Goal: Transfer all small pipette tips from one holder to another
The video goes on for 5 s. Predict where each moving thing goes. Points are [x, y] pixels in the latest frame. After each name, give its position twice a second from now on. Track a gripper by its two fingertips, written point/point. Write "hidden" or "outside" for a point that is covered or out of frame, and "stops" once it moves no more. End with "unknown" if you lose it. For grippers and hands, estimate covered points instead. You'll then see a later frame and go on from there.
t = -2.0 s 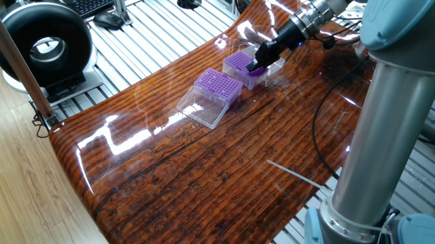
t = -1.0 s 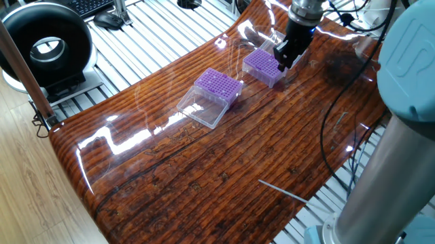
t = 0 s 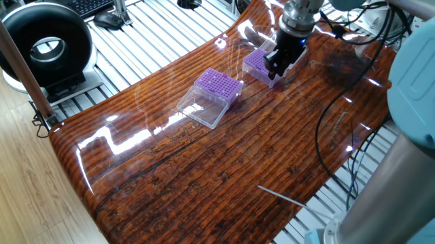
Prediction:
gripper: [267, 78]/[276, 75] [275, 77]/[283, 74] [283, 74]/[283, 73] [278, 70]/[278, 70] [271, 64]/[271, 64] [284, 70]/[290, 68] [290, 71]/[297, 68] [291, 69]/[292, 69] [286, 69]/[286, 69] [280, 70]/[281, 70] [275, 73]/[281, 69]

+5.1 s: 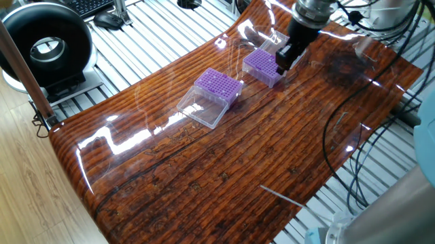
gripper: [268, 72]/[274, 68] [244, 69]/[250, 65] [223, 69]/[230, 66] [212, 75]/[219, 71] [211, 79]/[217, 76] [211, 83]/[216, 80] [214, 84]/[219, 81] [212, 82]/[218, 79] [210, 80]/[216, 78] [219, 85]/[225, 83] [222, 87]/[227, 85]

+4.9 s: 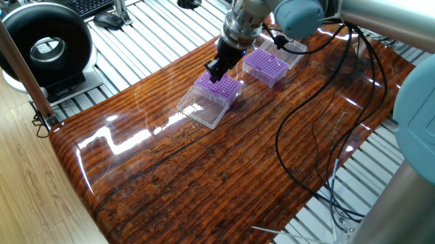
gripper: [214, 81]/[219, 79] [220, 86]/[225, 83] [222, 88]/[227, 85] [221, 89]/[226, 87] [220, 91]/[225, 88] [219, 92]/[224, 89] [219, 93]/[225, 90] [221, 93]/[226, 90] [221, 92]/[225, 90] [220, 91]/[221, 90] [219, 89]/[219, 89]

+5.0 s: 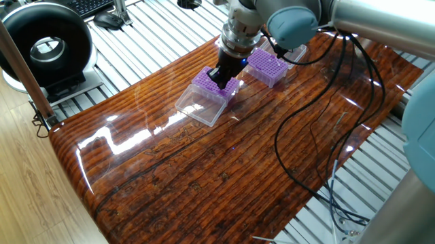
small clear pipette tip: [220, 91] [220, 91] [220, 85] [220, 85] [240, 63] [240, 63] [257, 60] [266, 59] stops
gripper: [220, 86]/[220, 86] [220, 82]/[220, 82] [221, 75]/[221, 75] [224, 68]/[225, 68] [233, 62]/[233, 61] [244, 58]/[244, 58] [256, 55]/[256, 55] [263, 55]/[263, 55] [266, 56]/[266, 56] stops

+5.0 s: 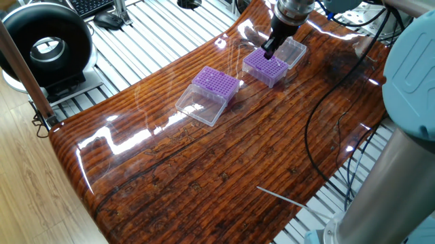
gripper: [265, 58]/[265, 58] [265, 58]/[265, 58] [265, 59]/[265, 58] [265, 59]/[265, 59] [264, 59]/[265, 59] [265, 60]/[265, 59] [265, 61]/[266, 60] [264, 64]/[268, 60] [253, 63]/[257, 59] [231, 62]/[236, 59] [211, 65]/[216, 62]

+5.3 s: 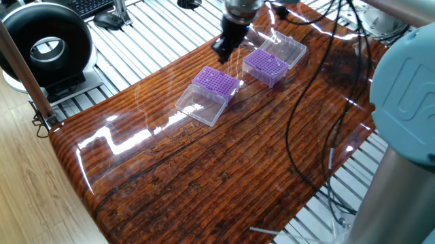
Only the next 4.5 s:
gripper: [204, 69]/[209, 65] [197, 73]/[202, 69] [198, 76]/[204, 72] [201, 78]/[206, 75] [204, 81]/[209, 78] stops

